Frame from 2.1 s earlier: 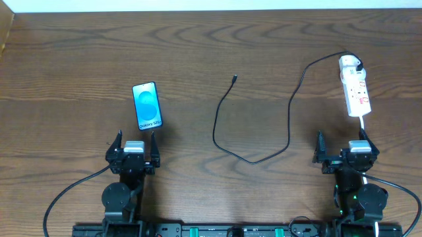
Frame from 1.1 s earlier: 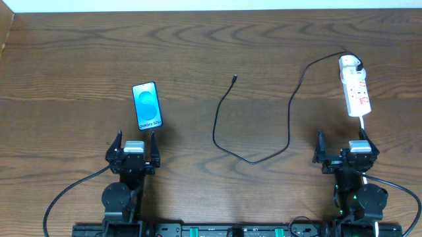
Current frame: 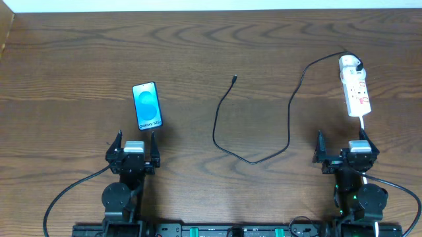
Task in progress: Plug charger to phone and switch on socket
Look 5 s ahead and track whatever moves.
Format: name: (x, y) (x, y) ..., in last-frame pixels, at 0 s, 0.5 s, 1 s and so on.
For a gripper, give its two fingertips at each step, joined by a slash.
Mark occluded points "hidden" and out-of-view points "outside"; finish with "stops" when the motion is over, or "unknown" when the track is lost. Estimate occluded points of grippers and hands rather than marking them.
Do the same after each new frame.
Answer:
robot's left gripper: (122, 132)/(152, 134) (123, 132)/(152, 134) (122, 127)/(152, 130) (127, 95)/(157, 101) (129, 81)/(158, 86) (138, 82)/(164, 86) (143, 83)/(169, 87) (134, 82)/(160, 80) (129, 90)/(154, 86) (134, 100)/(157, 96) (134, 101)/(157, 97)

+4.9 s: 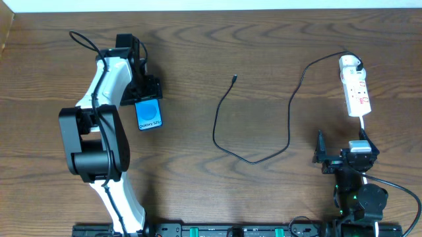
blue-screen Galaxy smartphone: (147, 106) (147, 106) (147, 106) (147, 106) (147, 106) (148, 106) (150, 107) (153, 108) (156, 109) stops
robot's left gripper: (133, 100)/(156, 96) (133, 100)/(156, 97) (134, 104)/(157, 101) (134, 104)/(156, 101) (133, 105)/(158, 102) (134, 105)/(159, 102) (136, 105)/(161, 102) (145, 107)/(170, 105) (145, 107)/(170, 109) stops

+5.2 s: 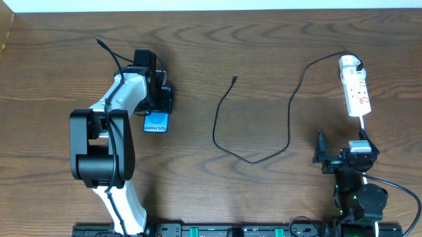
blue-screen Galaxy smartphone: (157, 109) (158, 109) (160, 106) (167, 107) (174, 108) (179, 108) (183, 107) (186, 106) (190, 106) (195, 104) (199, 103)
robot's left gripper: (147, 106)/(167, 109) (147, 106)/(167, 108) (149, 103)/(170, 103) (158, 106)/(178, 103) (165, 107)/(184, 101) (171, 108)/(189, 100) (176, 109)/(192, 97) (178, 111)/(192, 95) (182, 111)/(194, 94) (192, 110)/(201, 91) (197, 109)/(205, 89)

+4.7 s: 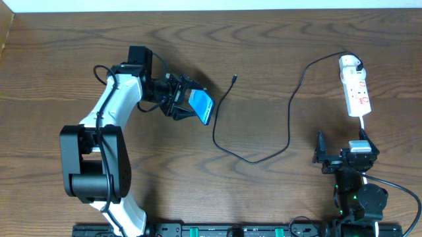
blue-screen Galaxy smartphone: (198, 104) (200, 103) (200, 101) (201, 101) (201, 101) (202, 100) (202, 100) (202, 100) (200, 98) (199, 96) (197, 95)
robot's right gripper: (320, 132)/(358, 129) (320, 132)/(358, 129) (320, 132)/(358, 129) (319, 131)/(356, 130) (316, 128)/(352, 125) (312, 106)/(347, 99) (309, 87)/(343, 81) (306, 81)/(339, 74) (292, 76)/(318, 79) (286, 73)/(309, 78) (278, 71)/(301, 76)

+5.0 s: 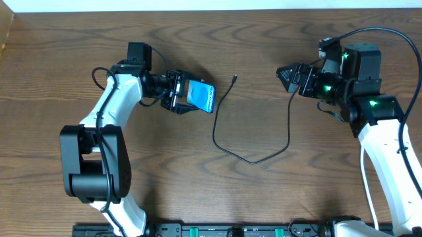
blue-screen Galaxy smartphone: (197, 95) (202, 92) (210, 90) (214, 88) (215, 88) (216, 88) (223, 80) (238, 54) (234, 46) (226, 49) (222, 50)
robot's left gripper: (196, 104)/(201, 82) (197, 102)/(202, 81) (211, 97)/(219, 76) (213, 98)/(219, 76) (214, 98)/(220, 76) (214, 98)/(220, 76) (215, 98)/(223, 71) (224, 72)/(232, 48) (225, 51)/(228, 38) (224, 48)/(225, 38) (224, 45)/(225, 41)
robot's right gripper: (278, 71)/(301, 76) (275, 70)/(298, 75) (233, 82)/(252, 82) (219, 93)/(233, 91) (220, 93)/(225, 92) (221, 92)/(222, 92) (225, 86)/(225, 86) (239, 55)/(239, 55) (236, 46)/(236, 46) (226, 51)/(226, 51) (223, 52)/(223, 52)

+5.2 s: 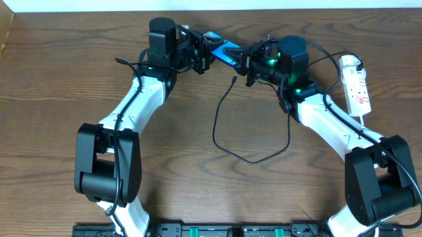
blue-screen Galaxy smartphone: (222, 50) (220, 51) (205, 53) (183, 56) (171, 55) stops
robot's left gripper: (224, 44)/(224, 42) (224, 43)/(224, 42) (206, 47)/(206, 46) (179, 47)/(179, 46) (175, 47)/(175, 46) stops
robot's right gripper: (223, 52)/(223, 52) (221, 46)/(222, 60) (237, 63)/(248, 79) (243, 84)/(258, 88) (225, 63)/(237, 65) (226, 80)/(237, 82) (227, 82)/(235, 84) (226, 83)/(233, 85) (228, 87)/(228, 87) (227, 89)/(227, 89) (220, 78)/(220, 78)

